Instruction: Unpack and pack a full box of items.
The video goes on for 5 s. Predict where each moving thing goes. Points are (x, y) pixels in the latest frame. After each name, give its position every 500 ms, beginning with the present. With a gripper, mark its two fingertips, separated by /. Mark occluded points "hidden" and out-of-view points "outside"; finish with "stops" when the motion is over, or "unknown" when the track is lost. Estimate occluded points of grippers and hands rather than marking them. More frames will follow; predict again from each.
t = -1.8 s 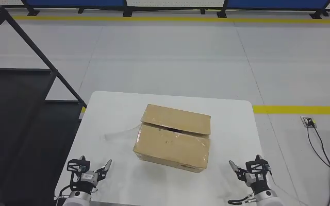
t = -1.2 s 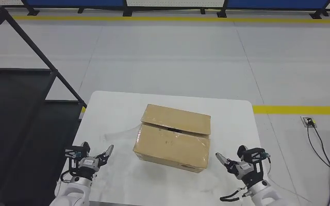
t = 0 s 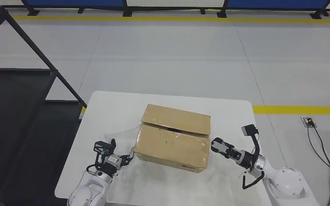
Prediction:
robot's left gripper: (111, 139)/(138, 149) (113, 142)/(140, 151) (114, 136)/(140, 144) (117, 139)/(143, 149) (113, 139)/(138, 150) (127, 152)/(148, 175) (127, 152)/(148, 174) (127, 152)/(148, 174) (127, 152)/(148, 174) (127, 152)/(148, 174) (123, 149)/(144, 170)
robot's right gripper: (213, 144)/(212, 142) (211, 140)/(211, 138) (212, 144)/(210, 141) (217, 154)/(210, 146) (216, 185)/(209, 167) (215, 150)/(202, 157) (205, 134)/(198, 145) (206, 109)/(201, 124) (198, 85)/(203, 99) (187, 88)/(198, 101) (175, 110)/(183, 119)

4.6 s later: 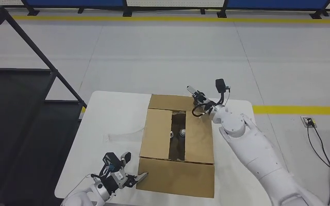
robot's left gripper: (127, 152)/(148, 174) (118, 148)/(140, 168) (108, 149)/(131, 167) (111, 150)/(134, 170) (117, 141)/(142, 158) (116, 134)/(142, 147) (101, 139)/(125, 148) (92, 144)/(115, 149) (85, 140)/(111, 146) (92, 124)/(126, 144) (157, 114)/(185, 135)
robot's right gripper: (187, 86)/(197, 99) (173, 119)/(182, 127) (161, 129)/(175, 136) (158, 117)/(166, 131) (146, 112)/(150, 129) (134, 116)/(140, 131) (163, 112)/(161, 124) (196, 111)/(186, 123) (210, 117)/(195, 127) (229, 119)/(210, 126) (267, 125)/(241, 129)

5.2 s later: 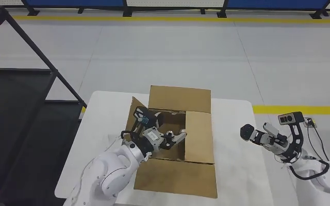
robot's left gripper: (160, 114)/(187, 135) (170, 123)/(193, 137) (178, 135)/(198, 140) (187, 136)/(206, 141) (196, 133)/(216, 140) (214, 132)/(239, 143) (223, 139)/(250, 151) (224, 139)/(250, 148) (224, 115)/(250, 127) (179, 107)/(203, 122) (165, 100)/(185, 109)
robot's right gripper: (268, 124)/(241, 129) (276, 124)/(246, 127) (291, 121)/(258, 125) (297, 121)/(263, 124) (301, 118)/(264, 122) outside/(294, 121) outside/(309, 124) outside/(312, 117) outside/(313, 108) outside/(302, 106) (318, 105)/(279, 103)

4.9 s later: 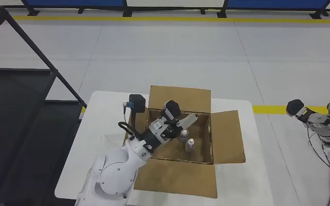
small white bottle: (190, 145) (190, 145) (190, 145) (190, 145) (190, 145) (207, 141) (236, 133) (264, 126) (261, 141) (255, 147) (250, 148)
robot's left gripper: (174, 104)/(196, 117) (103, 98)/(109, 99) (79, 107)/(78, 104) (75, 116)/(76, 109) stops
robot's right gripper: outside/(289, 102) (227, 129)/(228, 115) (210, 137)/(216, 121) (181, 154)/(198, 128) (181, 152)/(197, 132) (186, 145)/(190, 141) (208, 128)/(213, 124) (269, 123)/(276, 122) (261, 139)/(267, 138) (251, 146)/(256, 145) (244, 149)/(257, 146)

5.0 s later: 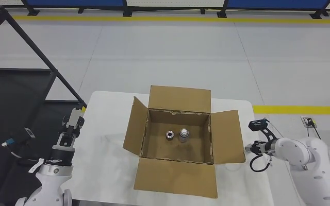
blue spray can: (184, 135) (184, 135) (184, 135) (184, 135) (184, 135) (197, 131) (235, 140) (257, 162) (250, 169) (247, 168) (247, 168)
robot's right gripper: (244, 149)/(257, 146) (251, 128)/(281, 123) (191, 144)/(212, 119) (175, 144)/(193, 125) (177, 139)/(187, 130) (184, 132)/(190, 127) (242, 138)/(251, 134) (257, 171)/(265, 168) (247, 168)/(255, 167) (244, 168)/(252, 166) (245, 167)/(259, 164)

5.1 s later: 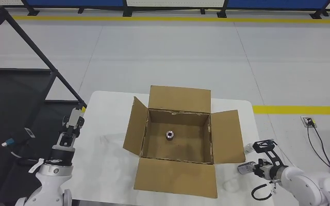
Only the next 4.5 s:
round metal coupling: (170, 135) (170, 135) (170, 135) (170, 135) (170, 135) (170, 135) (170, 135) (168, 131) (166, 124) (168, 126)
robot's left gripper: (75, 117)/(77, 110) (75, 117)/(77, 110) (71, 118)/(72, 111) (61, 123)/(60, 115) stops
robot's right gripper: (246, 167)/(260, 164) (247, 159)/(263, 156) (220, 148)/(250, 123) (168, 141)/(188, 119) (166, 140)/(186, 119) (159, 144)/(177, 125) (161, 141)/(172, 131) (164, 132)/(167, 129) (161, 127)/(165, 123) (165, 130)/(169, 126)

